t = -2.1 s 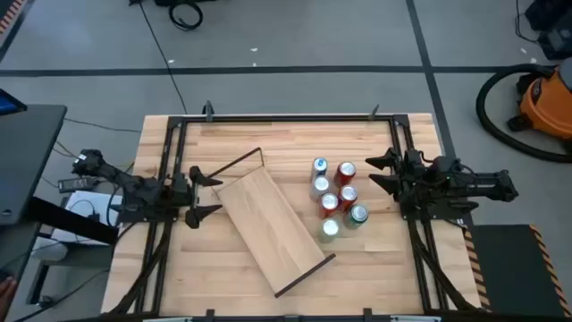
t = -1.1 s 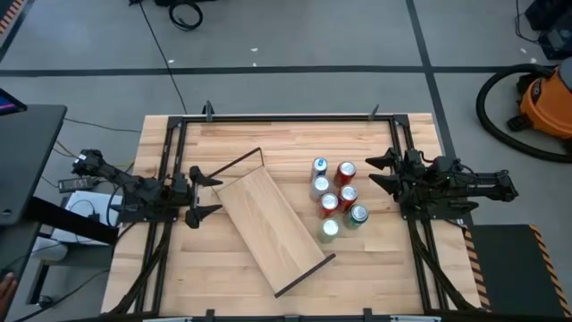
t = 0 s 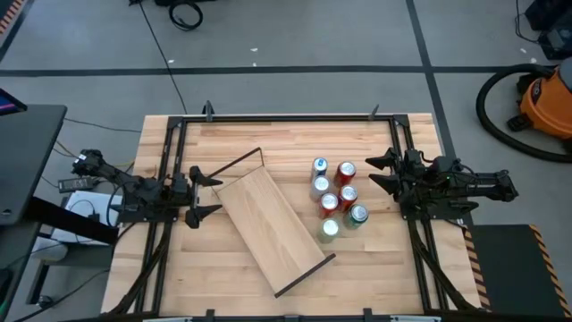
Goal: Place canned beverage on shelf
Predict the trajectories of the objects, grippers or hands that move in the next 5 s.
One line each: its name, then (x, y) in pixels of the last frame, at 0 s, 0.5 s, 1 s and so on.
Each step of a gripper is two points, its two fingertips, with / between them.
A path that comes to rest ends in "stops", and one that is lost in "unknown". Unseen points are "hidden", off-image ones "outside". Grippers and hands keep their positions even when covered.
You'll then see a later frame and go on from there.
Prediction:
robot's left gripper: (223, 183)/(222, 206) (223, 183)/(222, 206) (223, 183)/(222, 206) (223, 183)/(222, 206) (223, 183)/(222, 206) (213, 171)/(213, 196) (215, 181)/(209, 206) (212, 165)/(212, 188) (237, 155)/(244, 178) (265, 148)/(271, 171) (288, 146)/(294, 168)
robot's right gripper: (369, 174)/(365, 160) (369, 174)/(365, 160) (369, 174)/(365, 160) (369, 174)/(365, 160) (370, 173)/(367, 158) (371, 170)/(367, 156) (371, 170)/(368, 155) (371, 170)/(368, 154) (357, 170)/(359, 155) (348, 172)/(353, 156) (348, 175)/(353, 158)

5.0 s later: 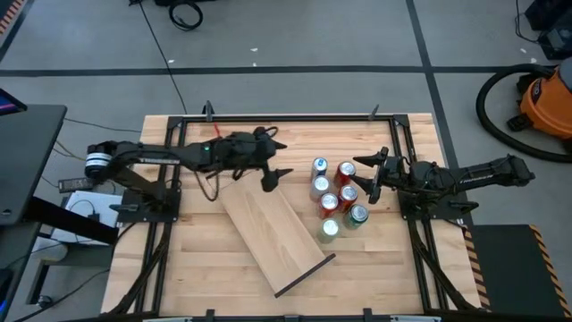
slim blue and silver can: (319, 170) (319, 170) (319, 170) (319, 170) (319, 170) (319, 169) (318, 168) (317, 167) (309, 164) (298, 161) (288, 157)
robot's left gripper: (288, 146)/(294, 168) (304, 146)/(310, 168) (311, 141)/(317, 163) (321, 141)/(326, 163) (325, 148)/(329, 169) (323, 151)/(327, 171) (320, 154)/(323, 172) (320, 157)/(322, 169) (316, 143)/(319, 156) (301, 125)/(305, 139) (288, 145)/(293, 159)

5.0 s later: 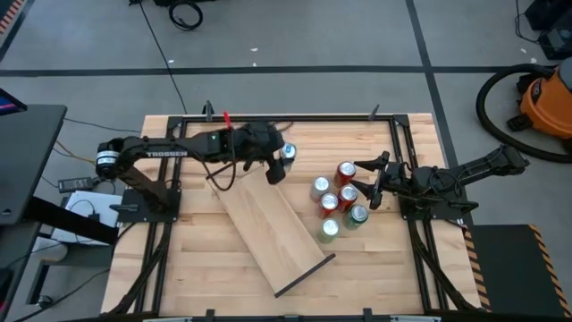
slim blue and silver can: (288, 157) (273, 170) (258, 181) (241, 191) (229, 196) (225, 197) (225, 198) (227, 197) (230, 196) stops
robot's left gripper: (288, 145)/(293, 159) (279, 163)/(283, 177) (252, 168)/(260, 180) (238, 180)/(247, 192) (227, 183)/(237, 195) (224, 185)/(234, 196) (222, 186)/(232, 197) (246, 187)/(254, 200) (240, 186)/(248, 198) (230, 182)/(239, 194) (229, 183)/(238, 195)

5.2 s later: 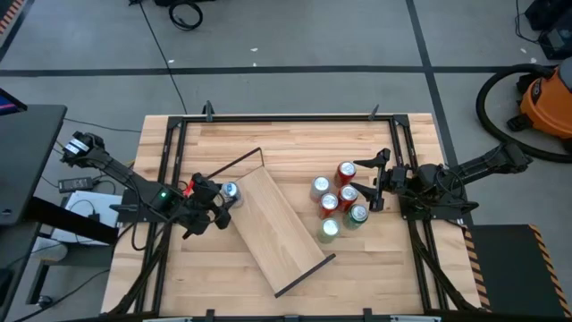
robot's left gripper: (228, 185)/(238, 198) (229, 182)/(239, 198) (230, 175)/(241, 192) (254, 176)/(260, 194) (272, 178)/(277, 195) (296, 177)/(299, 196) (313, 167)/(315, 185) (328, 169)/(330, 186) (326, 173)/(329, 191) (323, 175)/(325, 192) (322, 176)/(323, 190)

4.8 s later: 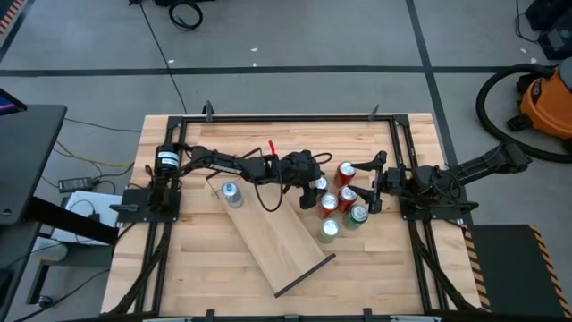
silver soda can: (317, 188) (312, 187) (309, 182) (303, 180) (290, 183) (277, 181) (271, 177) (267, 178) (264, 179) (259, 176) (257, 176)
robot's left gripper: (323, 176)/(324, 190) (319, 173)/(321, 187) (316, 167)/(318, 181) (310, 166)/(312, 180) (296, 170)/(299, 184) (281, 167)/(285, 181) (273, 161)/(278, 175) (272, 163)/(277, 178) (267, 160)/(273, 175) (263, 160)/(270, 173) (259, 161)/(267, 173)

